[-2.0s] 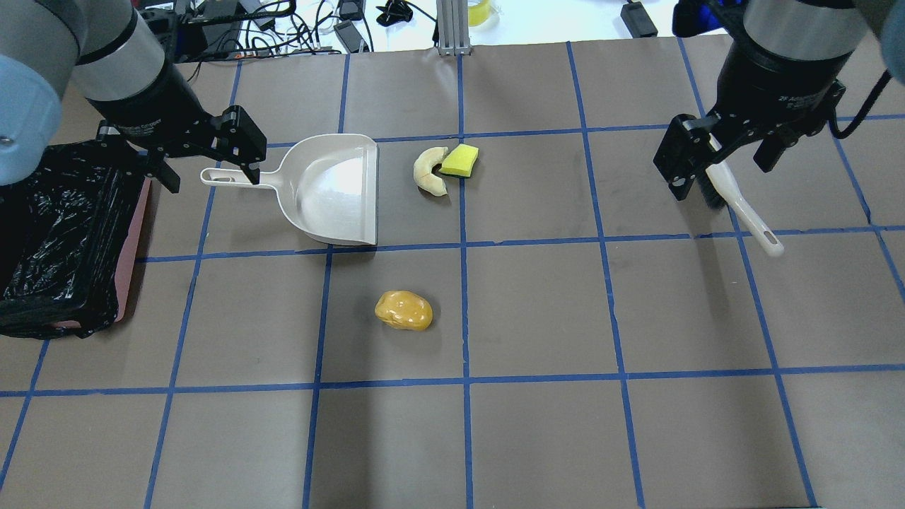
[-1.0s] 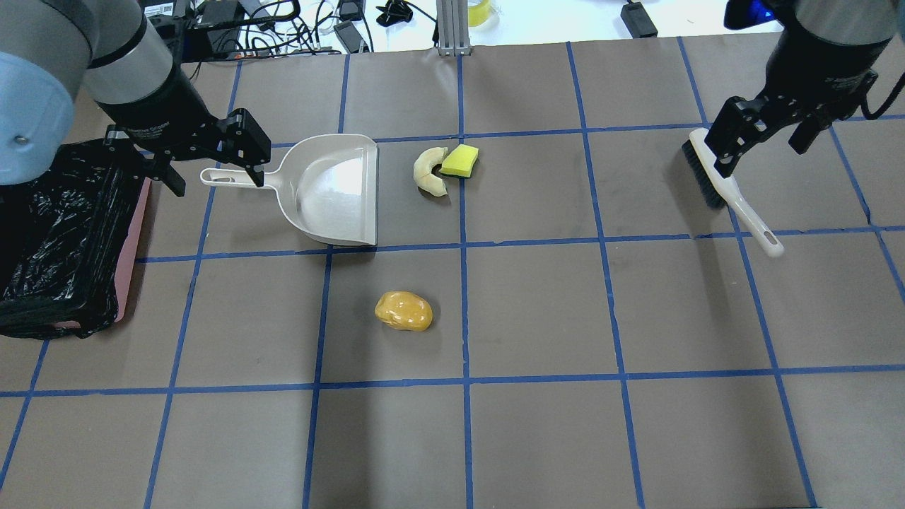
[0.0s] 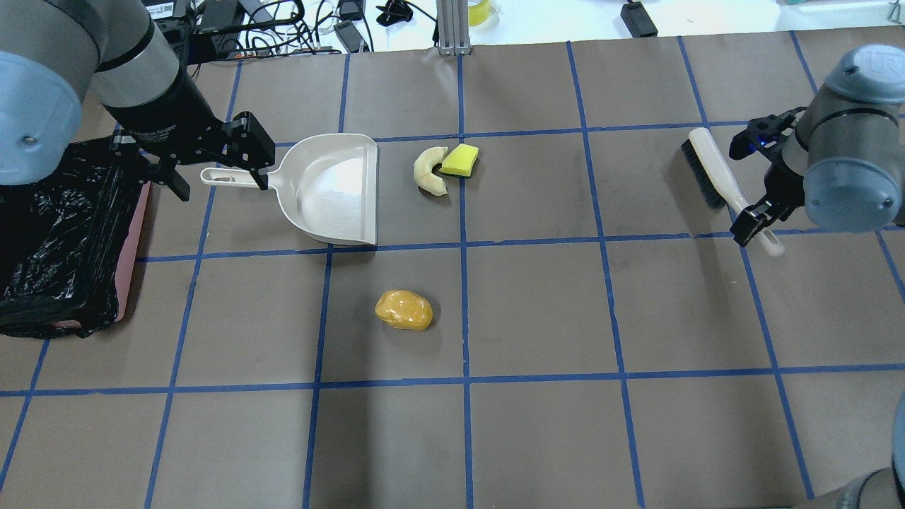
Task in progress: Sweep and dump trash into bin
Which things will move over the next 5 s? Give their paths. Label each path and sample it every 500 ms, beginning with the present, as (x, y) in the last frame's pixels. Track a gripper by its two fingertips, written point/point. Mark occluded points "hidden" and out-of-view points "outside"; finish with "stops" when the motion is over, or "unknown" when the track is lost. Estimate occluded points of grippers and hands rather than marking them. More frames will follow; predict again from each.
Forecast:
white dustpan: (320, 188) (320, 188) (320, 188) (320, 188) (320, 188) (320, 188) (319, 188) (316, 192) (313, 198) (297, 232) (303, 277)
white brush with black bristles: (725, 184) (709, 188) (664, 171) (615, 152) (534, 151) (460, 164) (379, 186) (347, 188) (390, 165) (474, 204) (477, 303)
pale curved food piece: (428, 171) (428, 171) (428, 171) (428, 171) (428, 171) (400, 182) (344, 202) (312, 213) (311, 227) (291, 263) (298, 310)
yellow sponge piece: (460, 160) (460, 160) (460, 160) (460, 160) (460, 160) (425, 172) (363, 194) hidden (327, 205) (308, 238) (315, 283)
robot's left gripper: (192, 200)/(263, 191) (191, 189)/(260, 189) (197, 150)/(257, 164) (207, 141)/(245, 172) (227, 144)/(233, 187) (240, 156)/(232, 197) (231, 170)/(225, 203) (230, 185)/(227, 199) (226, 187)/(223, 201) (204, 220)/(200, 235) (205, 266)/(201, 283)
robot's right gripper: (738, 247)/(775, 224) (747, 242)/(764, 233) (741, 220)/(755, 214) (641, 203)/(658, 198) (547, 205)/(562, 200) (476, 221)/(490, 215) (386, 247)/(401, 245) (331, 250)/(347, 250) (392, 218)/(409, 219) (470, 266)/(489, 267) (493, 362)/(513, 364)

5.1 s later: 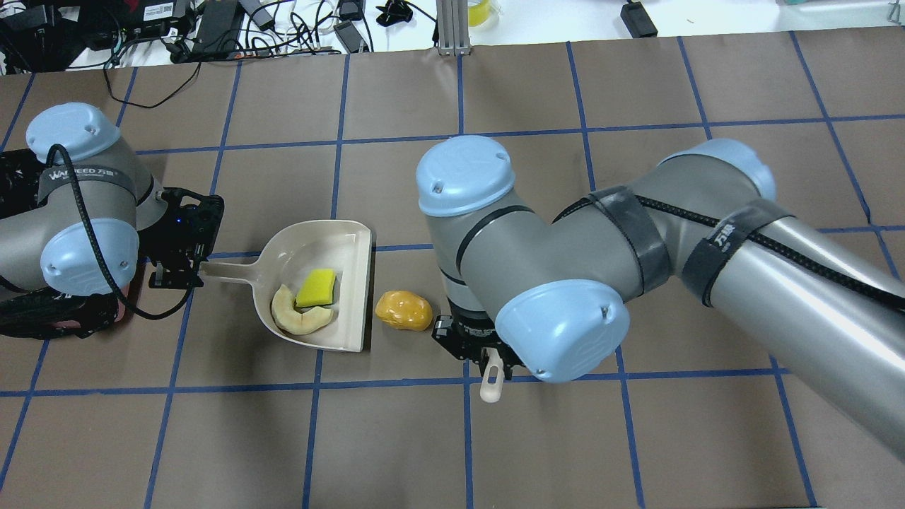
white dustpan: (304, 283) (303, 287) (307, 290) (307, 290) (304, 285) (297, 270) (244, 249) (154, 231) (65, 213) (13, 239) (0, 260)
white brush with black bristles: (478, 315) (449, 341) (406, 330) (370, 306) (367, 271) (428, 216) (523, 176) (619, 164) (716, 152) (728, 158) (733, 171)
pale curved food piece: (298, 315) (300, 321) (304, 324) (302, 324) (300, 319) (297, 305) (247, 286) (159, 268) (70, 250) hidden (50, 270)
yellow sponge piece: (315, 288) (317, 294) (319, 300) (303, 296) (291, 288) (285, 271) (231, 255) (138, 241) (46, 227) hidden (3, 229)
orange-yellow potato-shaped lump: (404, 311) (402, 311) hidden hidden hidden (307, 239) (247, 221) (149, 205) (51, 190) hidden (95, 184)
robot's left gripper: (206, 270)/(201, 287) (207, 277)/(202, 294) (212, 279)/(207, 296) (211, 277)/(206, 295) (213, 275)/(208, 293) (198, 273)/(196, 290) (122, 251)/(120, 267) outside outside outside outside
robot's right gripper: (488, 371)/(507, 373) (438, 404)/(456, 405) (375, 378)/(393, 379) (320, 355)/(338, 356) (355, 340)/(373, 340) (436, 273)/(454, 273) (593, 203)/(611, 203) (724, 193)/(742, 191) (749, 203)/(766, 201) (745, 213)/(762, 211) (734, 204)/(774, 199)

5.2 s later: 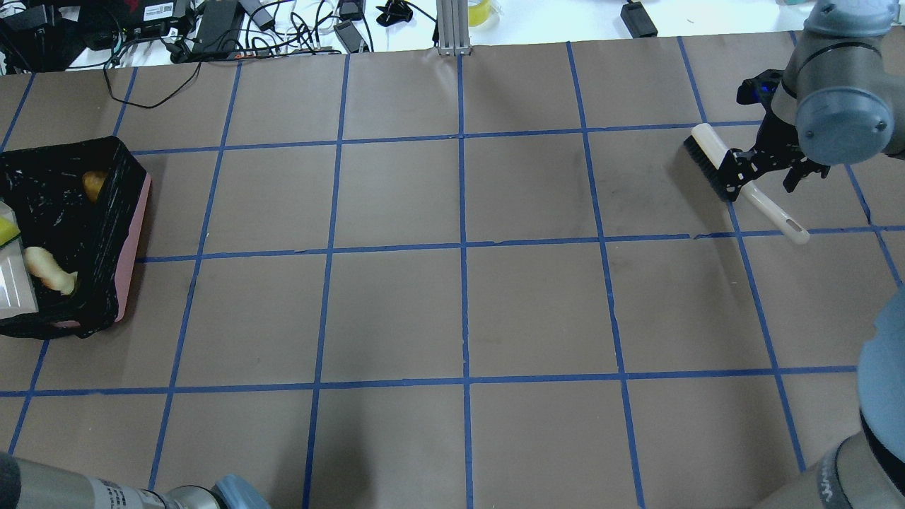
white dustpan: (0, 266) (0, 258) (1, 245) (3, 231) (6, 214) (38, 181) (160, 137) (286, 148) (312, 179) (317, 185) (318, 190)
pale curved food piece: (50, 270) (63, 276) (68, 279) (68, 279) (68, 279) (68, 279) (68, 279) (68, 279) (68, 279) hidden (68, 279)
yellow sponge piece: (3, 229) (1, 217) (2, 201) (28, 229) hidden hidden (38, 256) stops
robot's left gripper: outside outside outside outside outside outside (74, 125)/(73, 144) (198, 152)/(196, 168) (223, 173)/(219, 187) (228, 174)/(224, 189) (231, 160)/(224, 194)
robot's right gripper: (731, 198)/(784, 190) (738, 177)/(795, 168) (737, 152)/(797, 140) (696, 134)/(761, 118) (662, 141)/(734, 125) (620, 149)/(694, 136) (608, 153)/(682, 143) stops

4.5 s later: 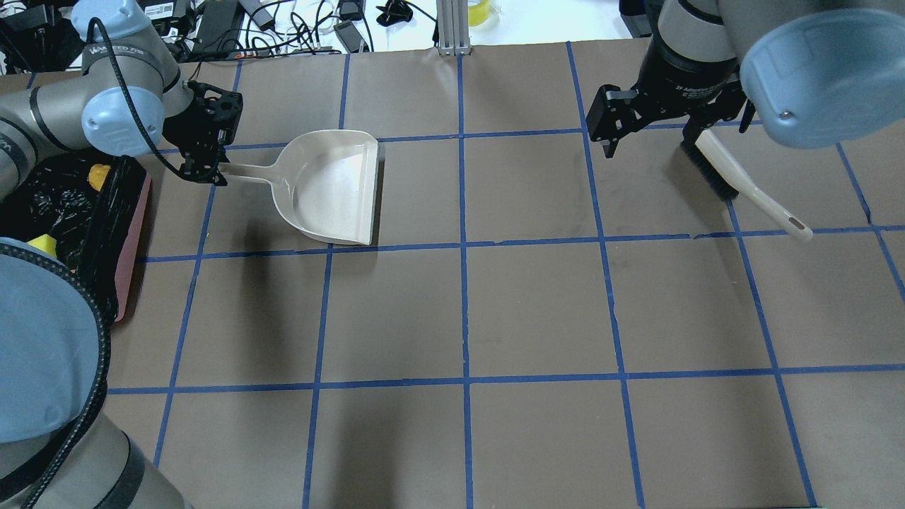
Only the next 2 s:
robot's left gripper: (228, 174)/(224, 189) (231, 160)/(224, 194) (246, 127)/(255, 170) (239, 128)/(279, 163) (199, 147)/(266, 162)

